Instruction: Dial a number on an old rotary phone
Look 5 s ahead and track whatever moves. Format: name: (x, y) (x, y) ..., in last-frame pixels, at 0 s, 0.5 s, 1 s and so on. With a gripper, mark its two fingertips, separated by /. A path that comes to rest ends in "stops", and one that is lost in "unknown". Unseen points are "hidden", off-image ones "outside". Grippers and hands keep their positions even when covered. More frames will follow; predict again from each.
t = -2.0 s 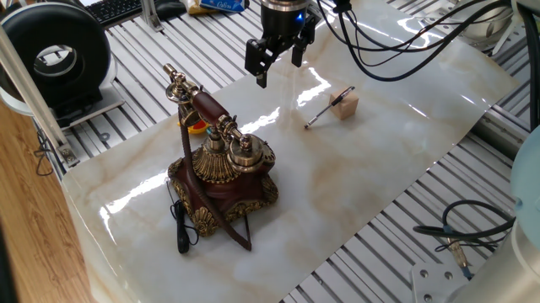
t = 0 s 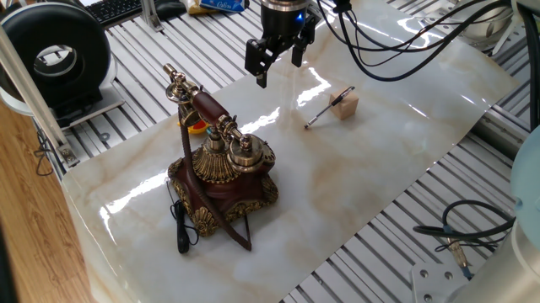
gripper: (262, 83)/(294, 65) (262, 83)/(294, 65) (262, 83)/(294, 65) (276, 76)/(276, 75) (273, 69)/(273, 68) (273, 68)/(274, 67) (281, 71)/(281, 71) (287, 73)/(288, 72) (305, 70)/(306, 70) (291, 69)/(291, 69) (286, 69)/(286, 69)

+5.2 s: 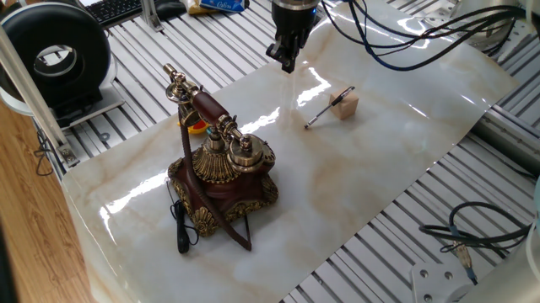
gripper: (287, 69)/(287, 69) (278, 67)/(278, 67) (259, 59)/(263, 55) (265, 64)/(269, 60) (277, 70)/(282, 61) (285, 73)/(289, 64) (293, 82)/(296, 68) (309, 75)/(309, 59) (312, 75)/(310, 60) (305, 81)/(304, 67) (306, 86)/(307, 72)

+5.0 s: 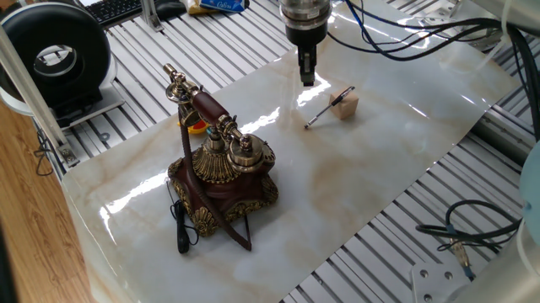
gripper: (307, 85)/(307, 72) (297, 87)/(299, 74) (301, 90)/(302, 75) (318, 94)/(316, 79) (328, 93)/(323, 77) (327, 91)/(320, 76) (326, 93)/(317, 77) (328, 95)/(318, 80) (326, 101)/(317, 85) (327, 109)/(317, 93) (328, 112)/(318, 96)

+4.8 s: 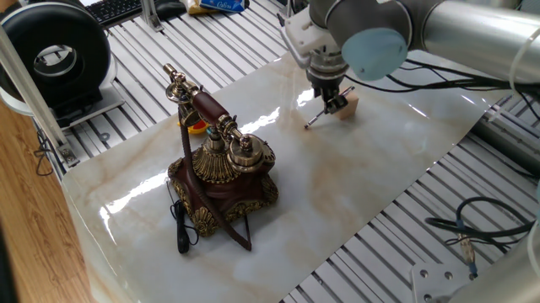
black and clear pen: (330, 107) (330, 107) (330, 107) (330, 107) (330, 107) (329, 106) (329, 106) (331, 107) (332, 107) (328, 98) (332, 96)
gripper: (327, 111)/(317, 96) (331, 113)/(321, 97) (332, 113)/(321, 97) (333, 113)/(322, 98) (334, 114)/(323, 99) (336, 115)/(325, 100) (338, 116)/(327, 102) (333, 110)/(333, 109) (333, 109)/(333, 109) (330, 99)/(330, 98) (335, 98)/(335, 98)

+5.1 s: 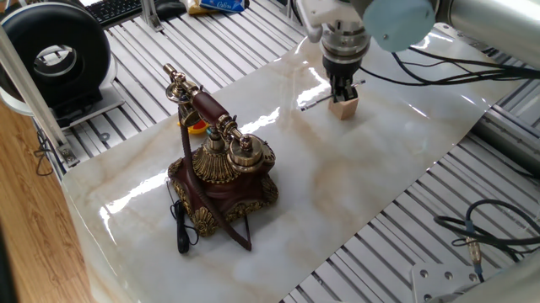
black and clear pen: (333, 95) (334, 96) (333, 97) (327, 97) (316, 99) (302, 104) (295, 107) (288, 111) (285, 112) (282, 113) (280, 115)
gripper: (336, 98)/(335, 98) (336, 99)/(336, 98) (334, 100)/(334, 100) (327, 99)/(327, 99) (317, 100)/(317, 99) (304, 105)/(304, 105) (295, 111)/(295, 111) (290, 113)/(290, 112) (288, 113)/(288, 113) (284, 114)/(284, 114) (283, 117)/(283, 117)

